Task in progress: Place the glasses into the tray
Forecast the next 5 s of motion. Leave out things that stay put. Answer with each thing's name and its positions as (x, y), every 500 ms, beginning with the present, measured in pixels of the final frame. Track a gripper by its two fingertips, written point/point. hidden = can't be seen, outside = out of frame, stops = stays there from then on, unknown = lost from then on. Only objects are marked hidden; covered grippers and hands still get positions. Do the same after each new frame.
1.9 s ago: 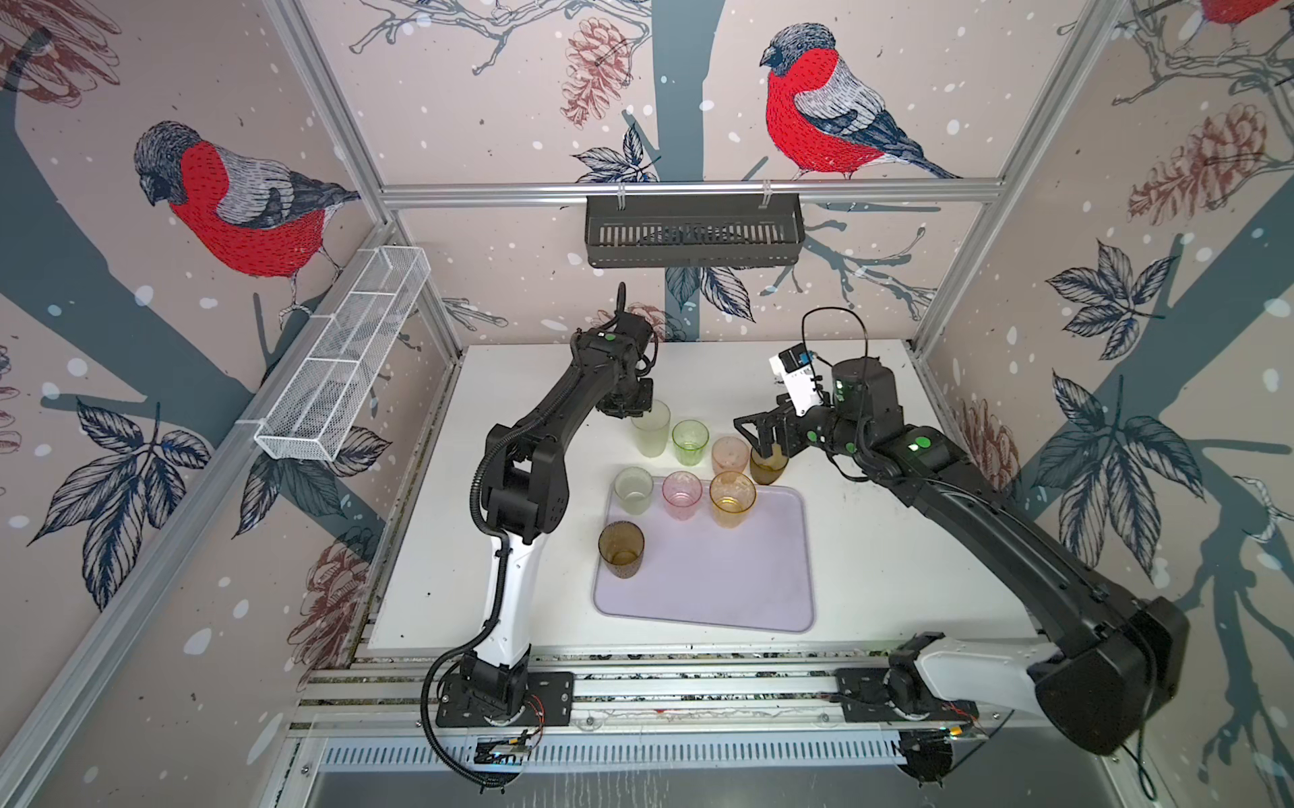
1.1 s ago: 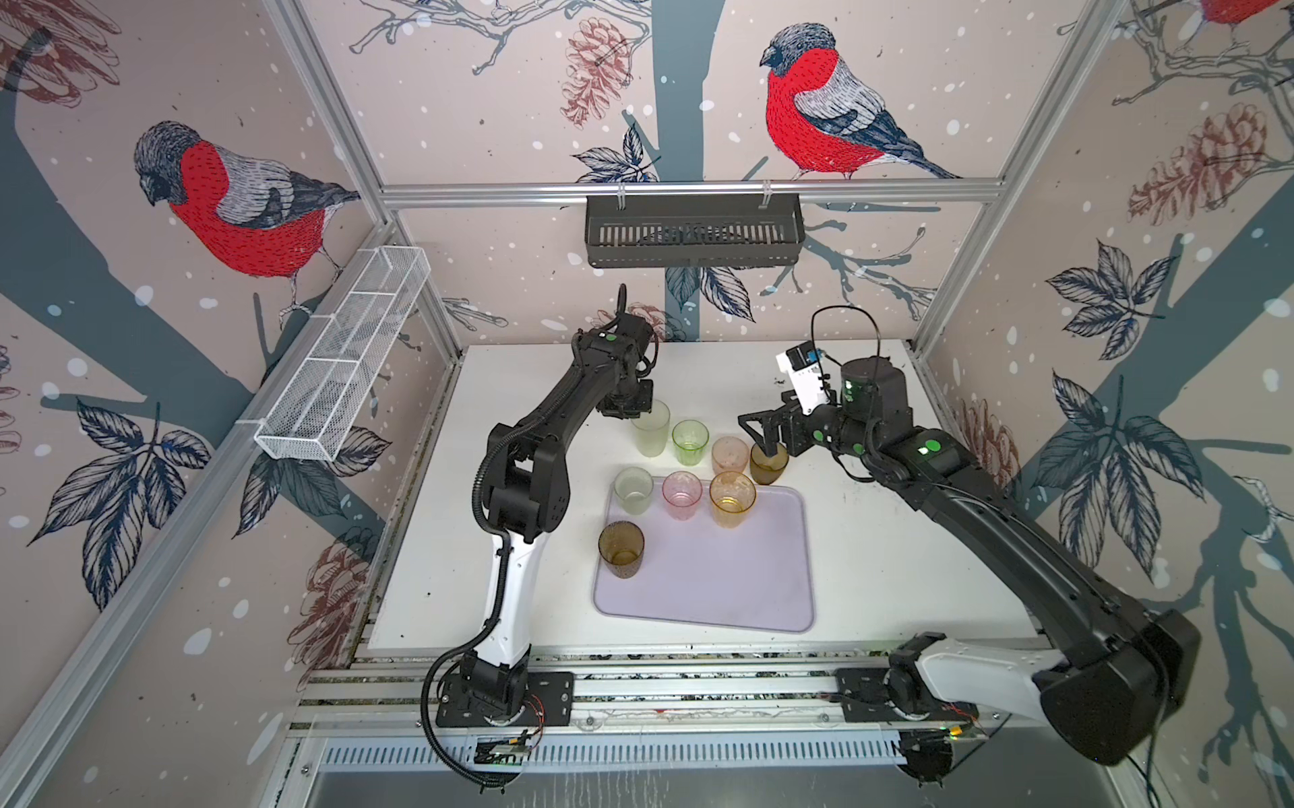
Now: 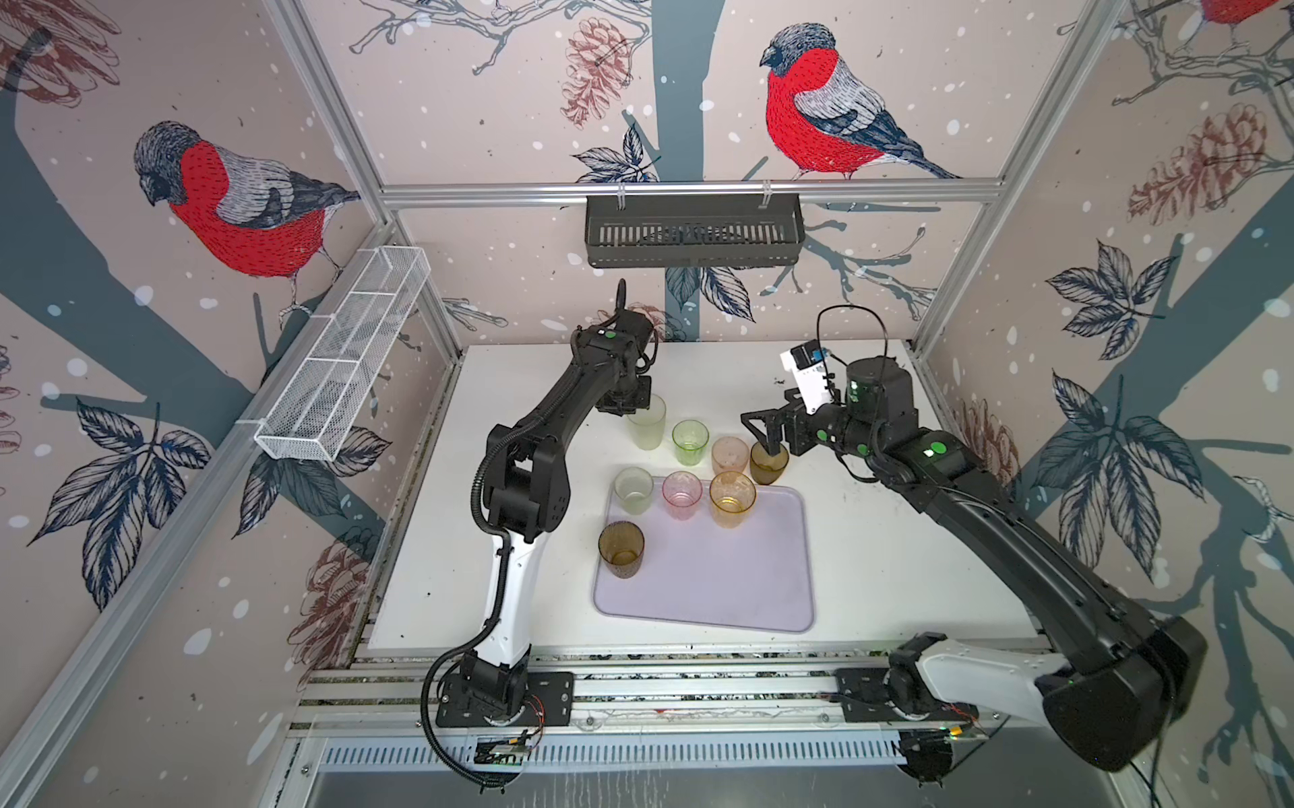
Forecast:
tall pale green glass: (647, 422) (641, 410) (638, 396) (645, 396) (658, 408) (671, 428) (683, 463) (685, 494) (685, 513) (683, 524) (681, 534)
robot's left gripper: (628, 410)/(630, 410) (622, 398)/(624, 398) (615, 384)/(617, 384) (622, 382)/(625, 382) (628, 397)/(631, 397) (646, 418)/(648, 419) (657, 451)/(660, 452) (662, 480)/(664, 481) (662, 495)/(665, 496) (662, 513)/(664, 513) (658, 523)/(660, 524)

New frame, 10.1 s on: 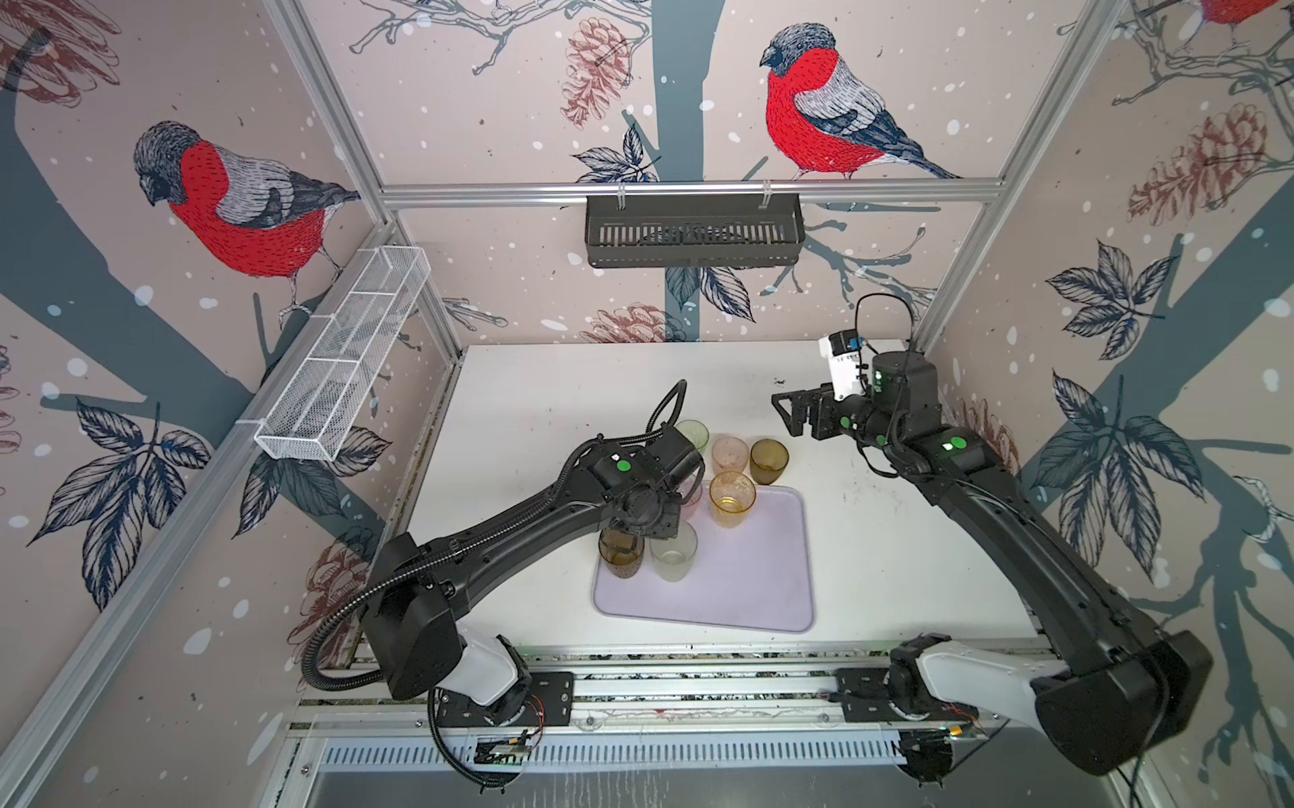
robot's left gripper: (646, 522)/(663, 524) (657, 492)/(679, 495) (663, 475)/(686, 480) (670, 454)/(706, 460) (682, 448)/(728, 456) (694, 450)/(746, 459) stops
robot's right gripper: (774, 398)/(819, 387) (779, 395)/(825, 391) (779, 413)/(826, 415) (780, 431)/(827, 433) (780, 437)/(826, 438) (781, 444)/(823, 444) (780, 447)/(813, 447) (779, 451)/(801, 450) (779, 451)/(794, 451) stops

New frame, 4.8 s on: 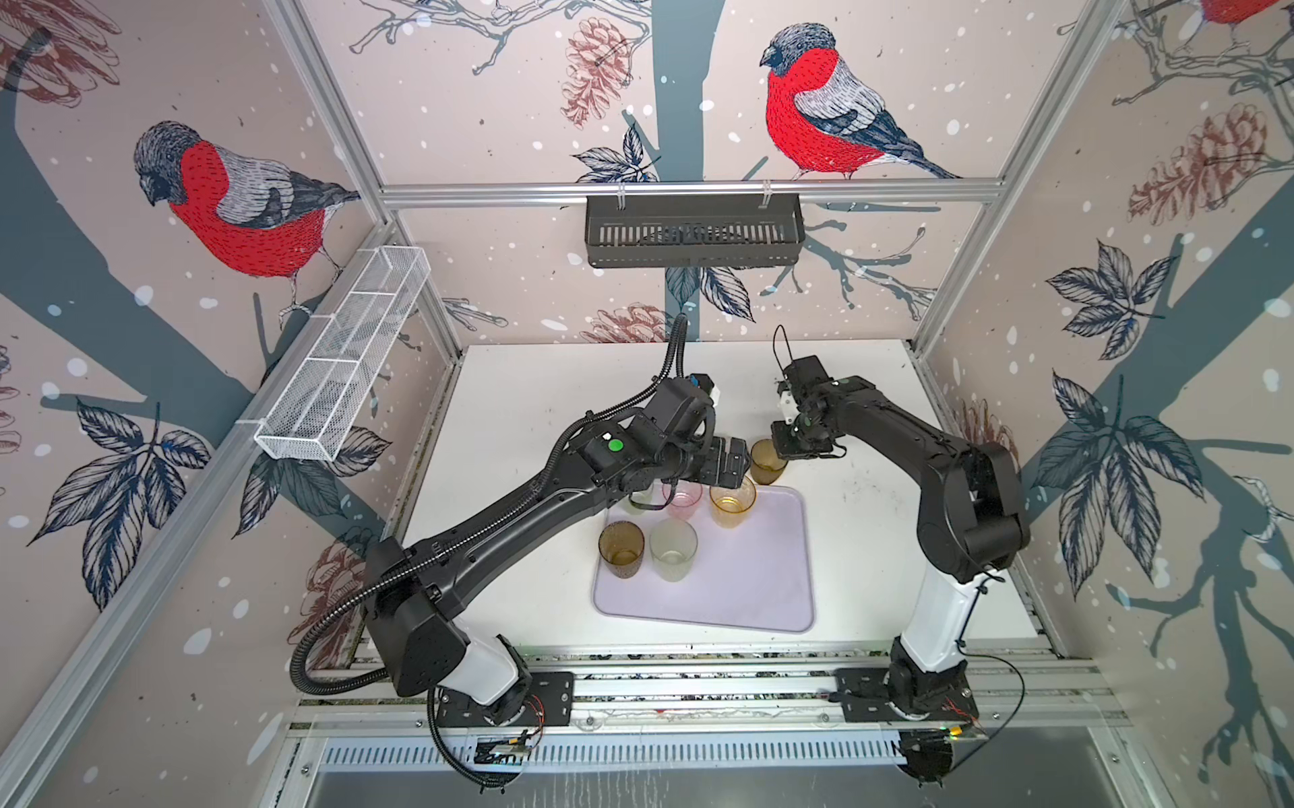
brown glass: (768, 461) (768, 461) (770, 461) (770, 459) (775, 456) (780, 450) (786, 452) (791, 457) (796, 465) (797, 480) (792, 491)
robot's left gripper: (697, 453)/(749, 462) (697, 453)/(749, 462) (697, 453)/(749, 461) (697, 453)/(749, 461) (697, 453)/(749, 461) (696, 454)/(748, 462) (694, 455)/(746, 464) (694, 455)/(746, 464) (692, 456)/(744, 465) (689, 461)/(741, 470) (681, 475)/(732, 484)
robot's right gripper: (779, 451)/(788, 451) (781, 451)/(787, 451) (783, 451)/(787, 451) (786, 451)/(788, 451) (791, 448)/(792, 448) (797, 443)/(799, 443) (803, 445)/(805, 445) (808, 450)/(809, 450) (813, 457)/(815, 457) (814, 472)/(815, 472) (808, 485)/(810, 485)

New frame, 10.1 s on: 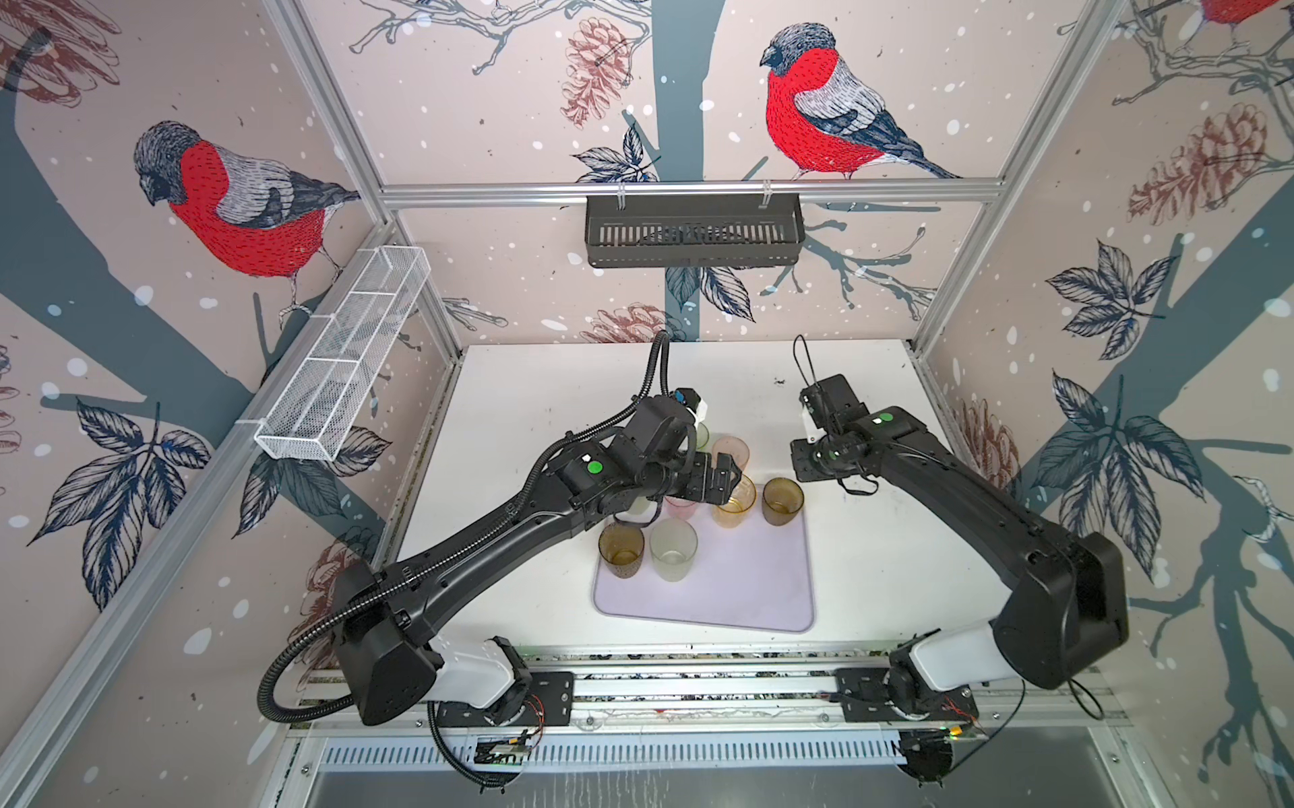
robot's left gripper: (688, 467)/(739, 475) (693, 460)/(744, 466) (686, 444)/(735, 443) (675, 434)/(723, 431) (661, 419)/(707, 418) (663, 409)/(702, 410) (658, 415)/(690, 417) (658, 420)/(685, 422) (662, 424)/(684, 426) stops
robot's right gripper: (794, 464)/(812, 462) (790, 448)/(815, 445) (781, 435)/(816, 428) (779, 431)/(822, 419) (777, 427)/(824, 410) (774, 427)/(819, 407) stops

